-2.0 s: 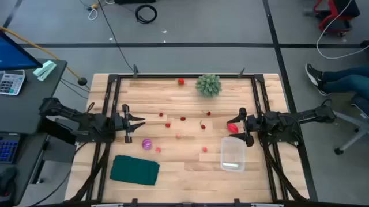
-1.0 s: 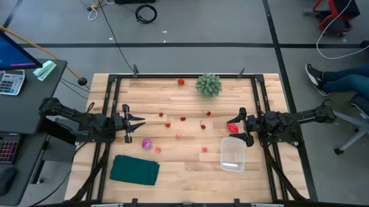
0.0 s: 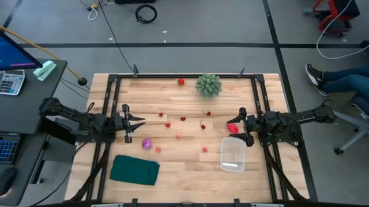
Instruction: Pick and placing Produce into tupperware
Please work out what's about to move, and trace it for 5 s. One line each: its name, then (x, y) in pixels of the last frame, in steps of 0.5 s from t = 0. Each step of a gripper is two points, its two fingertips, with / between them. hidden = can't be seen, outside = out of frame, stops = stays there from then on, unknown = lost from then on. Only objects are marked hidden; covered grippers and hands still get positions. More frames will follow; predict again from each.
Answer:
robot's left gripper: (145, 119)/(146, 123) (145, 119)/(146, 123) (144, 117)/(145, 121) (138, 100)/(139, 102) (150, 71)/(155, 76) (170, 73)/(174, 77) (172, 75)/(176, 78) (172, 77)/(176, 80) (174, 74)/(178, 77) (175, 81)/(179, 83) (176, 82)/(180, 84)
robot's right gripper: (229, 135)/(227, 123) (229, 135)/(227, 123) (230, 134)/(227, 122) (238, 122)/(238, 107) (223, 110)/(226, 94) (205, 112)/(207, 98) (204, 110)/(207, 96) (203, 110)/(207, 96) (204, 107)/(207, 94) stops

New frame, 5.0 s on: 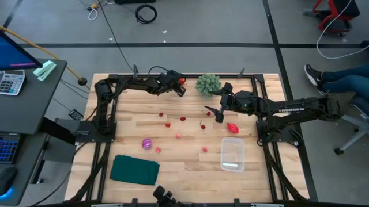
red strawberry: (182, 81) (182, 81) (182, 81) (182, 82) (183, 82) (186, 86) (195, 102) (206, 124) (220, 142) (227, 149) (230, 150)
robot's left gripper: (176, 82)/(180, 84) (176, 83)/(179, 85) (176, 83)/(179, 85) (177, 84)/(180, 87) (178, 85)/(179, 86) (182, 86)/(182, 86) (188, 88)/(188, 88) (199, 126)/(199, 126) (217, 138)/(217, 138) (224, 143)/(224, 144) (220, 136)/(219, 140)
robot's right gripper: (204, 106)/(208, 93) (204, 106)/(208, 93) (204, 106)/(208, 93) (204, 106)/(208, 93) (204, 106)/(208, 93) (204, 106)/(208, 93) (206, 100)/(212, 88) (218, 113)/(224, 102) (222, 111)/(228, 102) stops

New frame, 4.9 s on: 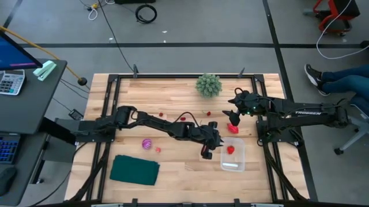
dark red cherry: (161, 114) (161, 114) hidden hidden (161, 114) (161, 114) hidden hidden hidden hidden (226, 136)
robot's left gripper: (223, 141)/(222, 144) (188, 110)/(189, 113) (158, 114)/(159, 118) (156, 115)/(157, 120) (155, 110)/(156, 116) (156, 112)/(157, 118) (154, 113)/(156, 118) (155, 113)/(157, 117) (158, 114)/(158, 114) (188, 115)/(188, 115) (215, 133)/(215, 133)

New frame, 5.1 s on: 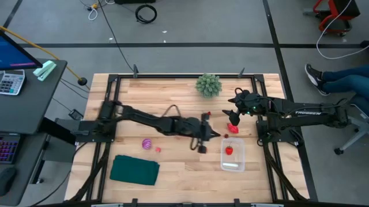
dark red cherry: (226, 136) (228, 146) (225, 146) (225, 146) (225, 146) (225, 146) (225, 146) (225, 146) (225, 146) (225, 146) hidden
robot's left gripper: (220, 135)/(220, 135) (225, 142)/(225, 144) (223, 133)/(222, 137) (193, 89)/(193, 92) (168, 57)/(169, 59) (165, 52)/(166, 54) (164, 54)/(165, 55) (164, 55)/(165, 56) (164, 55)/(165, 56) (164, 55)/(164, 57) (162, 59)/(163, 60)
robot's right gripper: (222, 111)/(228, 101) (222, 111)/(228, 101) (220, 107)/(227, 97) (214, 107)/(222, 100) (206, 109)/(212, 102) (199, 116)/(205, 109) (198, 115)/(203, 108) (201, 116)/(205, 110) (202, 114)/(204, 112) (202, 112)/(203, 112) (217, 137)/(217, 137)

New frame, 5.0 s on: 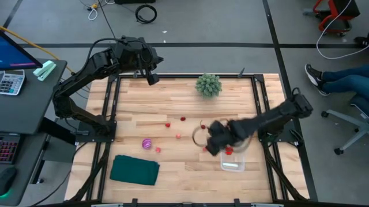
dark red cherry: (203, 126) (203, 126) (203, 126) (203, 126) hidden hidden (195, 129) (192, 131) hidden hidden (176, 125)
robot's left gripper: (162, 59)/(163, 60) (162, 58)/(163, 60) (162, 58)/(163, 60) (162, 58)/(163, 60) (162, 58)/(163, 60) (162, 58)/(163, 60) (162, 58)/(163, 60) (162, 58)/(163, 60) (162, 58)/(163, 61) (162, 58)/(163, 61) (159, 71)/(160, 74)
robot's right gripper: (217, 137)/(217, 137) (221, 145)/(221, 145) (221, 146)/(222, 144) (217, 143)/(220, 139) (197, 127)/(200, 124) (201, 130)/(204, 126) (201, 129)/(204, 125) (193, 127)/(194, 122) (190, 133)/(192, 129) stops

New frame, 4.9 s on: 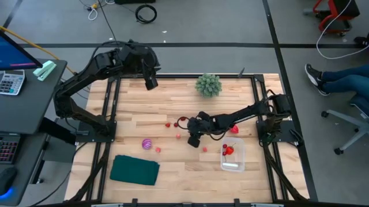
dark red cherry: (176, 125) (176, 125) (176, 125) (176, 125) (176, 125) (176, 125) (177, 124) (186, 127) (212, 137) hidden hidden
robot's left gripper: (159, 66)/(160, 69) (161, 98)/(162, 101) (165, 111)/(166, 114) (167, 118)/(168, 121) (168, 119)/(170, 123) (170, 120)/(172, 124) (172, 121)/(172, 122) (180, 122)/(180, 123) (207, 130)/(207, 130) (228, 141)/(228, 141) (226, 140)/(226, 142)
robot's right gripper: (189, 132)/(190, 128) (189, 132)/(190, 127) (188, 128)/(189, 123) (188, 123)/(190, 119) (188, 123)/(190, 119) (188, 123)/(190, 119) (188, 123)/(190, 119) (196, 121)/(198, 116) (217, 123)/(219, 119) (222, 121)/(225, 117) (226, 120)/(228, 115)

